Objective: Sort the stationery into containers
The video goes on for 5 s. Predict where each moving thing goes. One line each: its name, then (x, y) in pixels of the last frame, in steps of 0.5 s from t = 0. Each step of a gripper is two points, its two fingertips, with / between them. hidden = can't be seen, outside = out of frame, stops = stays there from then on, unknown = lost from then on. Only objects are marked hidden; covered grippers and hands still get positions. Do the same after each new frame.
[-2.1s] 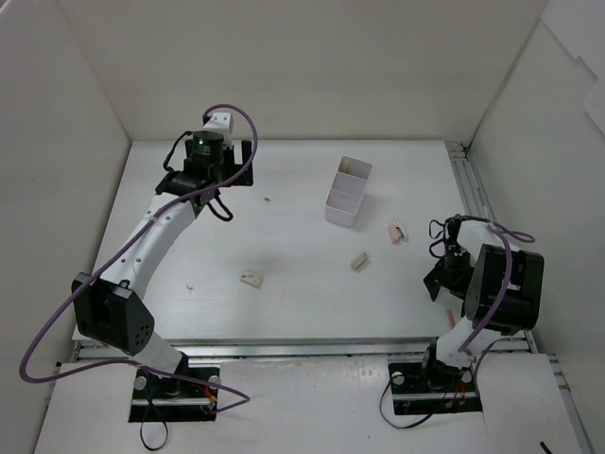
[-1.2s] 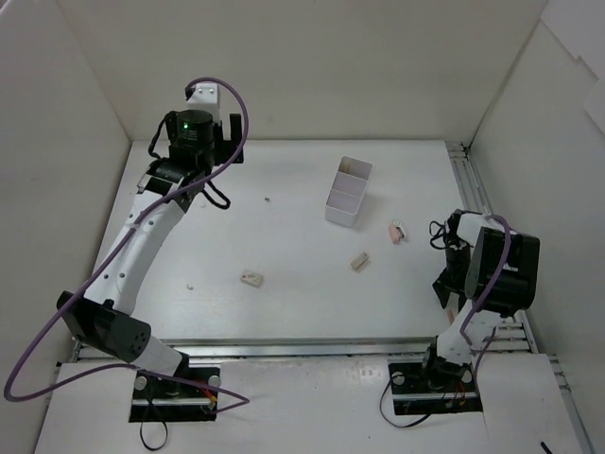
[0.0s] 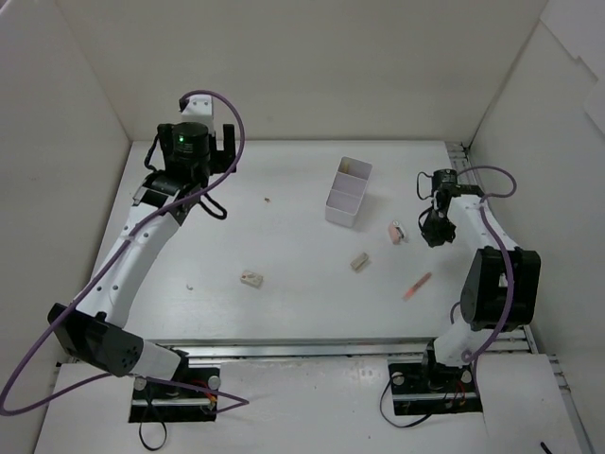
orange highlighter pen: (417, 286) (387, 255) (383, 251) (383, 250) (382, 249) (380, 243) (371, 211) hidden hidden hidden hidden
robot's left gripper: (187, 151)/(226, 151) (203, 162)/(240, 163) (213, 173)/(248, 176) (209, 178)/(243, 181) (194, 188)/(228, 187) (185, 192)/(218, 188) (202, 194)/(233, 193) (214, 201)/(243, 200) (219, 197)/(247, 196) (211, 197)/(240, 196) (204, 207)/(234, 203)
robot's right gripper: (432, 245)/(432, 245) (415, 240)/(430, 250) (379, 225)/(393, 242) (384, 241)/(394, 254) (388, 242)/(391, 246) (383, 246)/(383, 247) (376, 181)/(377, 182) (351, 147)/(352, 147) (359, 136)/(361, 136) (357, 146)/(359, 146) (345, 150)/(376, 147)

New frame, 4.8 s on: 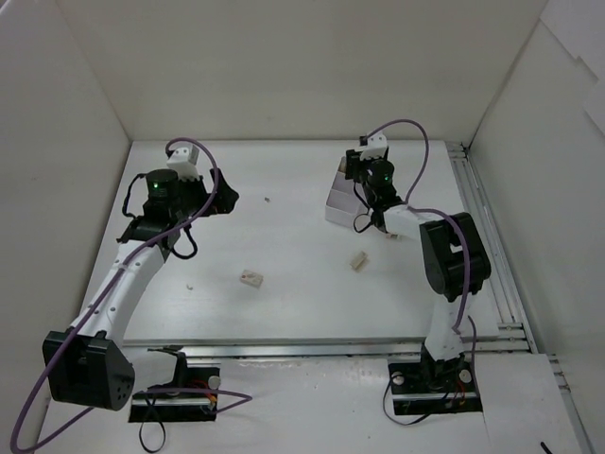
beige eraser: (359, 261) (359, 261) (359, 261) (359, 261) (359, 261) (362, 246) hidden hidden hidden hidden hidden
robot's left gripper: (207, 196)/(237, 194) (209, 239)/(238, 233) (231, 268)/(261, 266) (236, 268)/(267, 269) (236, 262)/(267, 263) (237, 259)/(268, 261) (237, 252)/(268, 255) (232, 249)/(264, 253) stops
robot's right gripper: (350, 156)/(367, 154) (354, 149)/(387, 153) (390, 225)/(422, 237) (352, 263)/(383, 270) (351, 260)/(363, 264) (358, 248)/(362, 249) (348, 189)/(352, 188) (342, 191)/(344, 188) (346, 189)/(348, 185) (348, 190)/(352, 181) (340, 196)/(355, 171)

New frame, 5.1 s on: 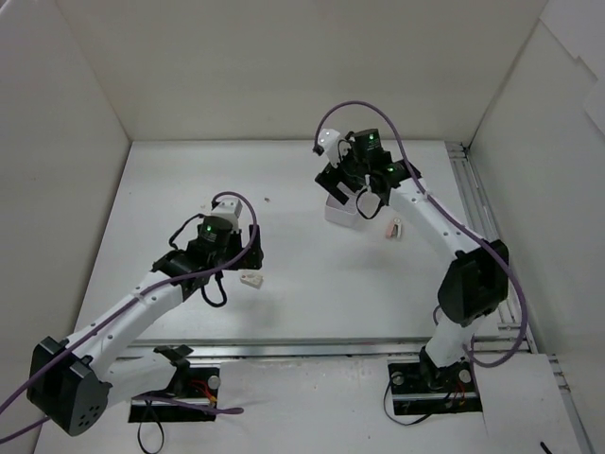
small white staple box: (251, 278) (251, 278) (251, 278) hidden hidden hidden hidden hidden hidden (342, 211) (342, 211)
robot's left gripper: (230, 253)/(262, 254) (223, 276)/(253, 265) (178, 293)/(201, 269) (171, 304)/(196, 279) (181, 291)/(210, 272) (230, 249)/(260, 248) (241, 242)/(270, 244) (236, 250)/(265, 252) stops
robot's right gripper: (333, 189)/(353, 162) (324, 189)/(352, 172) (260, 265)/(277, 240) (246, 285)/(254, 268) (275, 239)/(280, 235) (350, 183)/(356, 185) (350, 196)/(356, 198) (348, 194)/(354, 196) (341, 191)/(357, 197) (398, 205)/(425, 220) (384, 224)/(404, 234)

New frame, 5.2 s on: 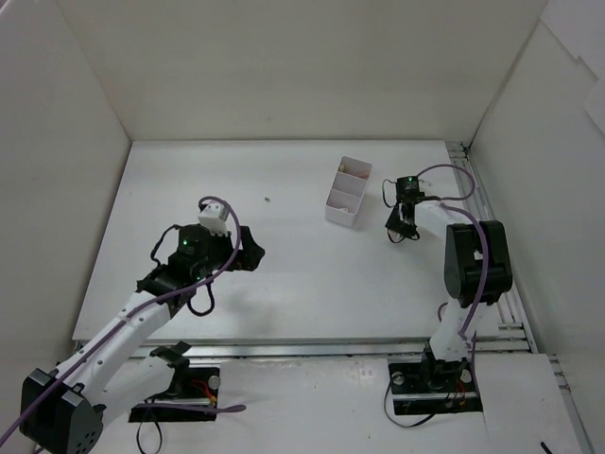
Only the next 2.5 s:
pink mini stapler: (394, 230) hidden hidden hidden hidden (346, 207)
robot's left gripper: (234, 248)/(263, 250) (239, 247)/(268, 250) (232, 248)/(261, 251) (229, 250)/(259, 254) (225, 250)/(255, 254) (173, 257)/(208, 248)
robot's right gripper: (393, 230)/(399, 232) (367, 217)/(374, 215) (344, 204)/(349, 199) (341, 211)/(354, 195) (330, 205)/(355, 183) (382, 216)/(417, 222)

